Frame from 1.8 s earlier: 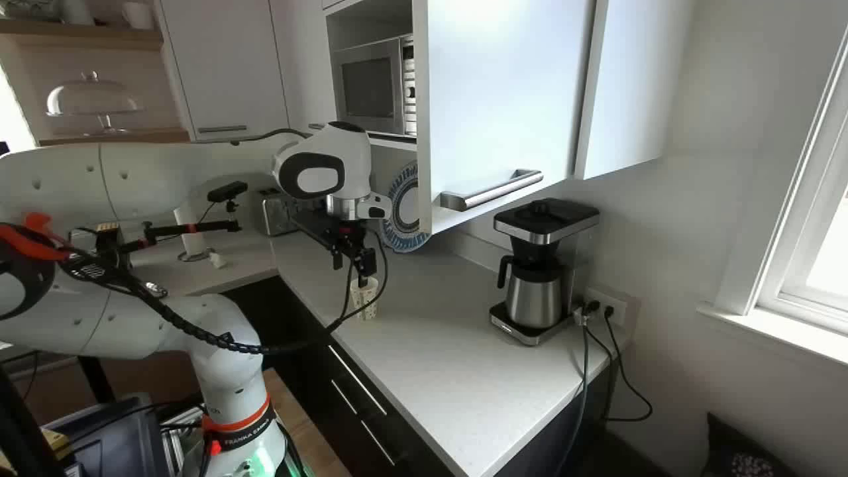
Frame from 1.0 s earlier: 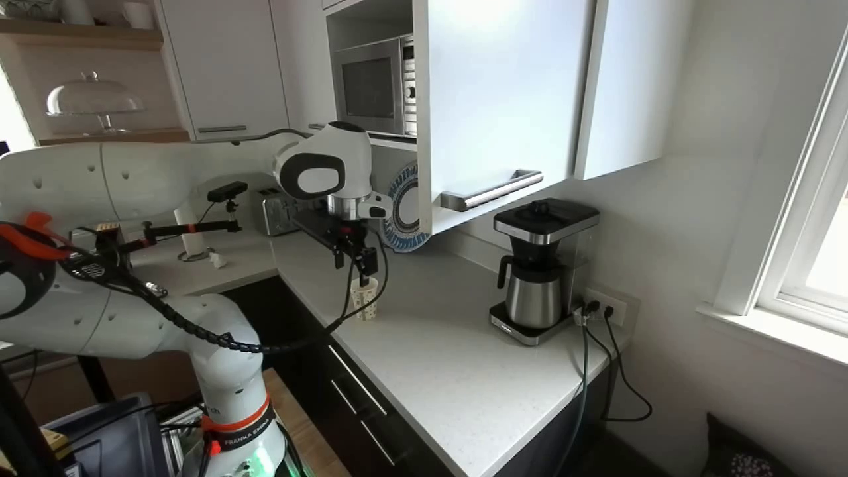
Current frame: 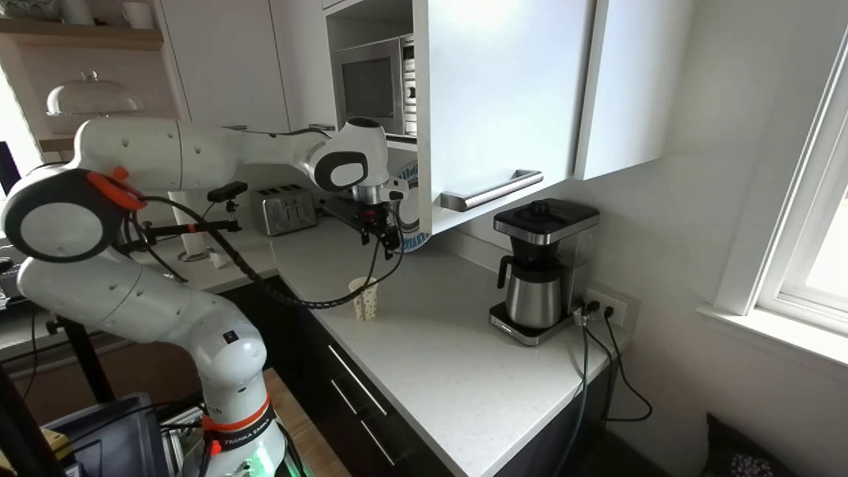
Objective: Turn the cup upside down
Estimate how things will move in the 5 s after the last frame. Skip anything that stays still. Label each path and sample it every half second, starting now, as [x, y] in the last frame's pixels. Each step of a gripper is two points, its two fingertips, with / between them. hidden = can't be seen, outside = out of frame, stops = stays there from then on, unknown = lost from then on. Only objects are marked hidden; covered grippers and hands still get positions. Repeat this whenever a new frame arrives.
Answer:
gripper: [390, 259]/[368, 246] [389, 258]/[369, 245] [389, 258]/[369, 245] [388, 259]/[367, 246] [378, 264]/[357, 254] [379, 266]/[358, 257] [382, 274]/[361, 264] [385, 285]/[364, 274] [383, 292]/[363, 281] [387, 294]/[370, 285] [382, 294]/[377, 291]

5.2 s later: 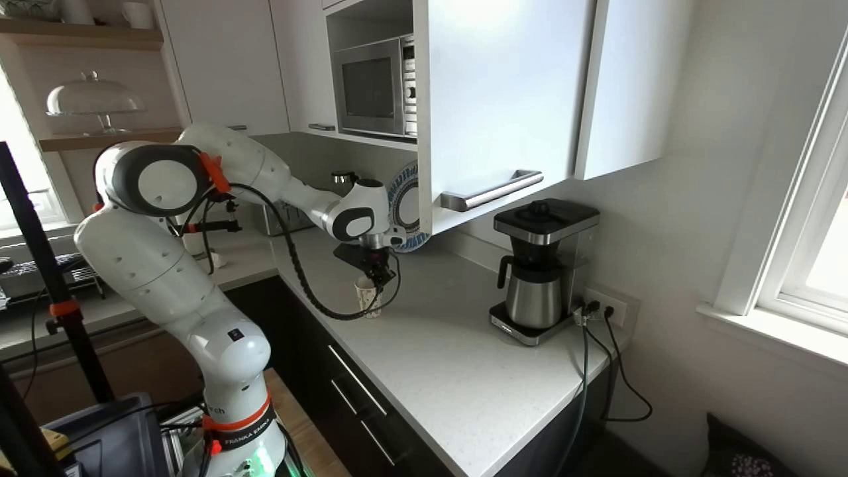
patterned paper cup: [370, 297] [378, 298] [393, 303] [400, 310] [407, 318] [405, 323] stops
gripper: [380, 292]/[379, 292] [389, 289]/[388, 289] [404, 289]/[403, 289] [410, 293]/[409, 294] [413, 302]/[413, 302] [415, 308]/[409, 311] [417, 307]/[402, 313] [406, 313]/[397, 314] [408, 314]/[406, 309] [404, 315]/[409, 307] [405, 314]/[416, 303]

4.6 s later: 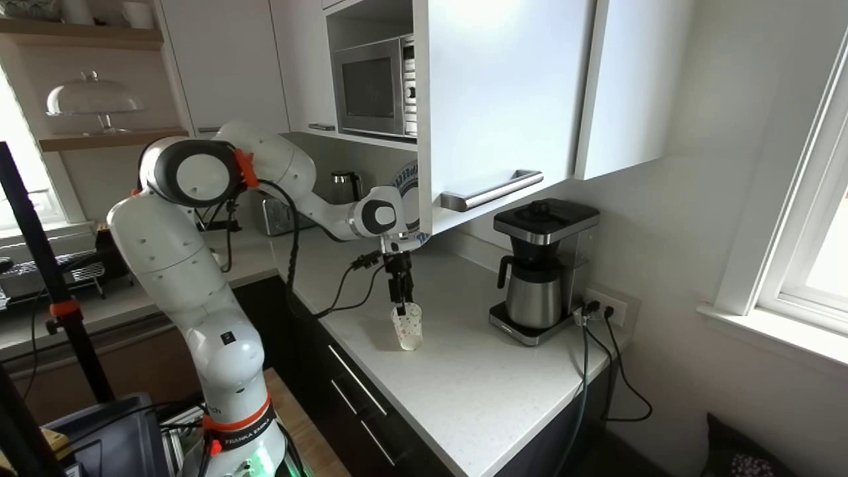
gripper: [403, 315]/[410, 306] [404, 314]/[416, 303] [403, 315]/[417, 303] [403, 315]/[417, 303] [391, 323]/[414, 316] [386, 324]/[415, 320] [384, 333]/[416, 331] [385, 338]/[417, 337] [388, 339]/[420, 338] stops

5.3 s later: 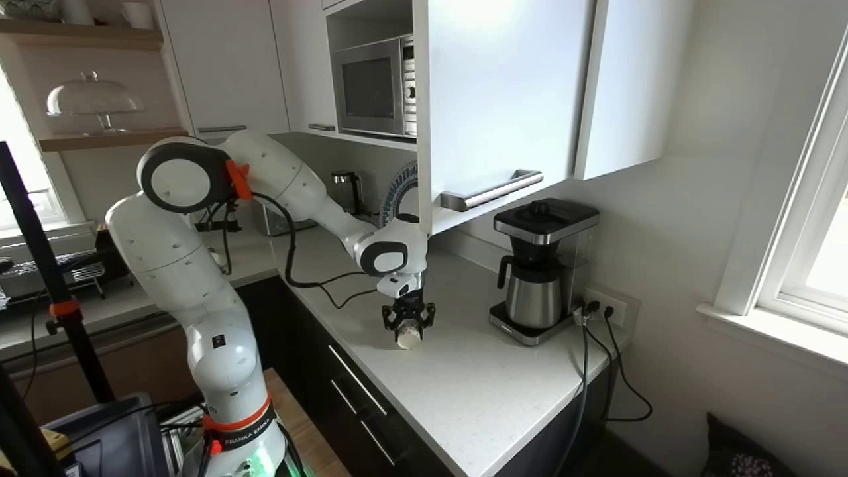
patterned paper cup: [408, 329] [414, 327] [427, 319] [432, 312] [437, 312] [437, 314] [432, 317] stops
gripper: [397, 340]/[420, 338] [404, 339]/[424, 335] [419, 330]/[438, 323] [433, 320]/[450, 312] [444, 313]/[457, 306] [445, 309]/[456, 304] [438, 312]/[449, 306] [433, 312]/[446, 306] [428, 310]/[448, 301] [434, 309]/[456, 300] [449, 301]/[469, 289]

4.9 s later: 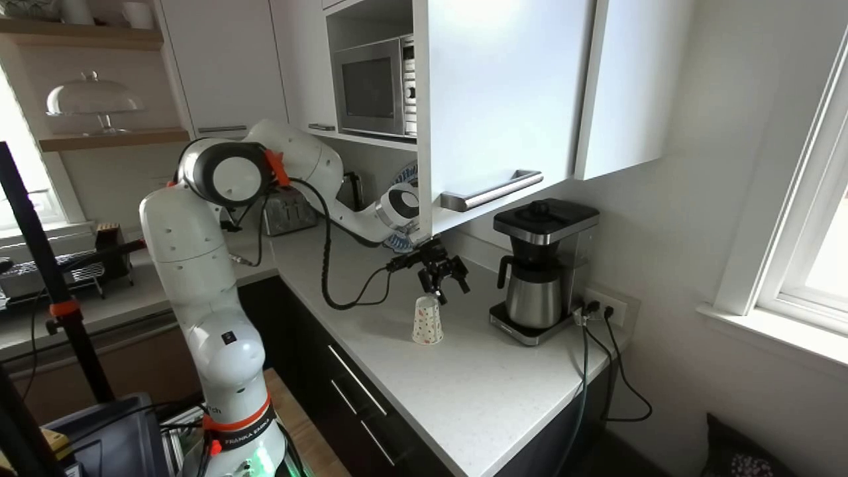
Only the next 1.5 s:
gripper: [447, 303]/[468, 292] [454, 291]/[466, 277] [453, 288]/[455, 274] [443, 284]/[435, 271]

